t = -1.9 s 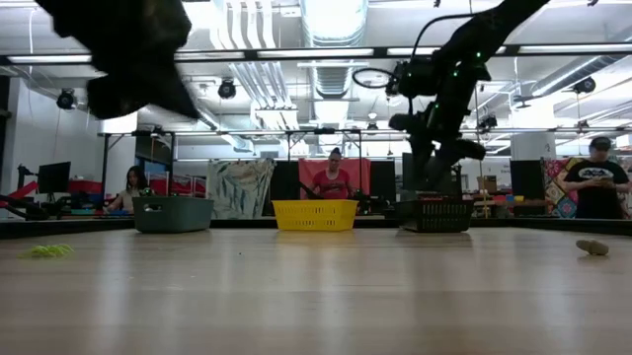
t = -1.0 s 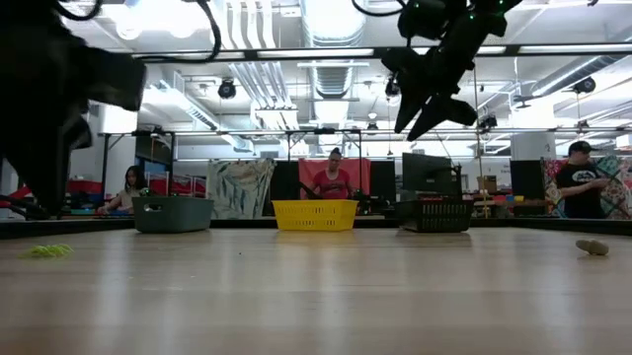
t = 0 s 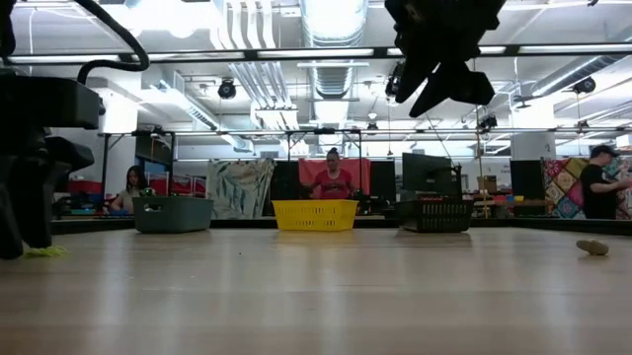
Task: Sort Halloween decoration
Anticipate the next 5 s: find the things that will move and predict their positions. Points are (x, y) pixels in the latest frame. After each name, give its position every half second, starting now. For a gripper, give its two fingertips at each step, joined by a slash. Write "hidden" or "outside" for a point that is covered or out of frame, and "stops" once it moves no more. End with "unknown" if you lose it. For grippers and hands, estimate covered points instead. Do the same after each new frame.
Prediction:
green plastic spider: (45, 252) (43, 247) (56, 230) (68, 233) (51, 255) (51, 255) (51, 255) (51, 255) (51, 254) (50, 249) (48, 244)
robot's left gripper: (39, 249)/(15, 256) (17, 255)/(10, 257) (31, 222)/(31, 222) (82, 200)/(81, 200) (57, 219)/(41, 219) (69, 205)/(53, 204) (84, 194)/(72, 190) (42, 207)/(21, 199) (69, 211)/(41, 213) (61, 249)/(32, 255) (50, 256)/(41, 258)
robot's right gripper: (399, 104)/(410, 116) (405, 91)/(416, 105) (396, 80)/(408, 95) (377, 95)/(389, 110) (360, 58)/(374, 82) (327, 64)/(345, 90) (330, 199)/(351, 216) (321, 115)/(342, 142) (334, 86)/(356, 117) (333, 88)/(355, 118) (329, 90)/(351, 120)

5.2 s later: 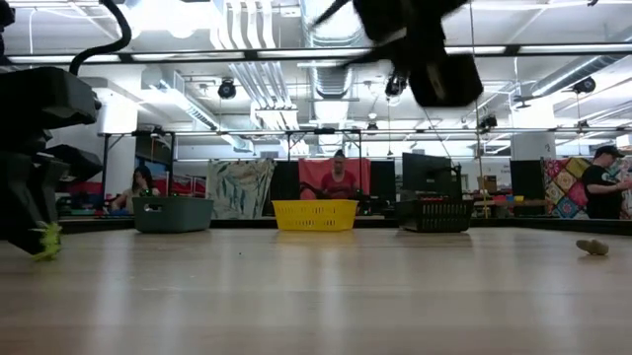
green plastic spider: (47, 242) (93, 256) (93, 256) (96, 255) (99, 253) (98, 253) (98, 253) (108, 253) (133, 253) (148, 253) (148, 253)
robot's left gripper: (48, 253)/(48, 253) (92, 169)/(92, 169) (86, 200)/(81, 200) (87, 253)/(83, 254) (91, 261)/(87, 261) (93, 261)/(89, 261) (93, 259)/(90, 260) (86, 247)/(82, 247) (88, 183)/(84, 182) (98, 104)/(94, 100) (125, 178)/(125, 178)
robot's right gripper: (315, 42)/(333, 76) (313, 11)/(326, 41) (245, 39)/(258, 68) (139, 138)/(162, 154) (120, 194)/(151, 210) (99, 233)/(128, 245) (111, 243)/(122, 248) (118, 242)/(118, 242) (150, 213)/(150, 214) (210, 170)/(210, 170) (217, 180)/(219, 182)

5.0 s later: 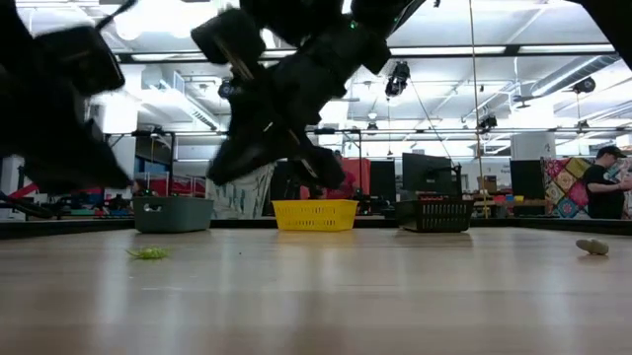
robot's left gripper: (125, 178)/(125, 178) (103, 253)/(103, 253) (128, 249)/(128, 249) (125, 255)/(125, 255) (137, 250)/(137, 250) (138, 220)/(138, 220) (137, 256)/(137, 256) (135, 260)/(135, 260) (135, 260)/(135, 260) (137, 258)/(137, 258) (139, 257)/(139, 257)
robot's right gripper: (217, 180)/(219, 182) (180, 212)/(195, 226) (170, 227)/(187, 242) (161, 240)/(179, 254) (169, 247)/(178, 253) (177, 253)/(178, 253) (175, 252)/(178, 254) (158, 239)/(180, 255) (157, 231)/(176, 245) (156, 231)/(171, 244) (161, 225)/(178, 238)

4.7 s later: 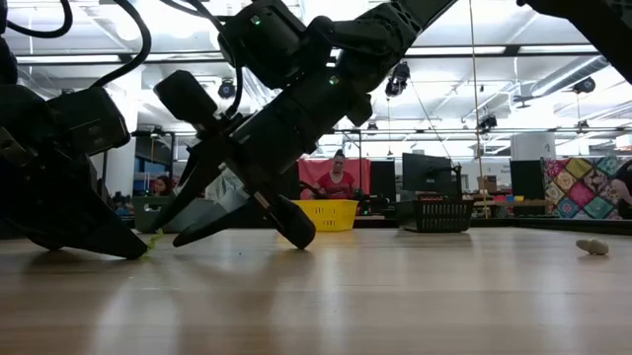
green plastic spider: (151, 246) (160, 246) (160, 248) (205, 217) (251, 187) (287, 163) hidden hidden hidden hidden hidden
robot's left gripper: (138, 257)/(138, 257) (140, 256)/(140, 256) (141, 255)/(141, 255) (136, 255)/(136, 255) (134, 256)/(134, 256) (132, 258)/(132, 258) (135, 257)/(135, 257) (135, 256)/(135, 256) (138, 252)/(138, 252) (137, 195)/(137, 195) (186, 104)/(186, 104)
robot's right gripper: (155, 229)/(171, 243) (156, 218)/(173, 229) (149, 249)/(166, 260) (166, 253)/(166, 254) (245, 200)/(245, 200) (296, 164)/(296, 164) (304, 172)/(309, 174) (277, 130)/(287, 140) (438, 111)/(449, 121) (626, 146)/(614, 147) (594, 158)/(597, 166)

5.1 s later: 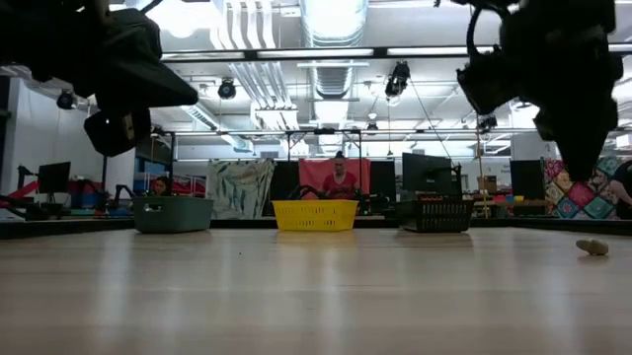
small beige toy bone: (592, 247) (592, 247) (502, 213) (350, 156) (229, 133) (184, 150) hidden hidden hidden hidden hidden
robot's left gripper: (192, 99)/(192, 99) (198, 97)/(198, 97) (212, 57)/(212, 57) outside outside outside outside outside outside (176, 42)/(176, 42) (195, 32)/(195, 32)
robot's right gripper: (582, 167)/(585, 176) (592, 246)/(592, 246) (591, 261)/(591, 261) (353, 137)/(353, 137) (226, 119)/(226, 119) (178, 154)/(179, 155) (179, 183)/(183, 185) (165, 120)/(171, 127) (171, 28)/(173, 33) (224, 12)/(225, 20) outside/(276, 3)

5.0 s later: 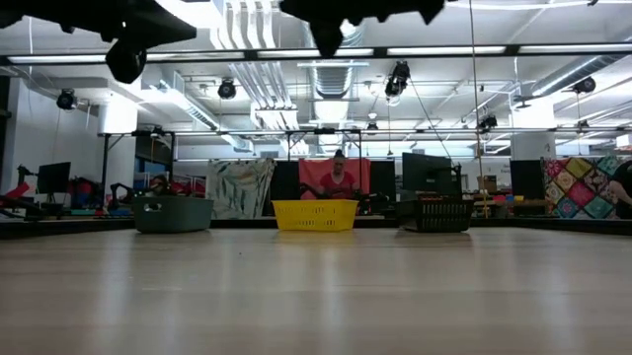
robot's left gripper: (195, 32)/(195, 32) (190, 36)/(190, 36) (153, 34)/(153, 34) (165, 84)/(165, 84) (166, 85)/(166, 85) (167, 88)/(167, 88) (169, 93)/(169, 93) (170, 98)/(170, 98) (171, 104)/(171, 104) (172, 109)/(172, 109) (172, 111)/(172, 111)
robot's right gripper: outside/(276, 3) (350, 18)/(348, 23) (391, 52)/(389, 56) (434, 61)/(433, 65) (479, 70)/(477, 72) (483, 60)/(482, 64) (487, 91)/(485, 95) (491, 106)/(488, 108) stops

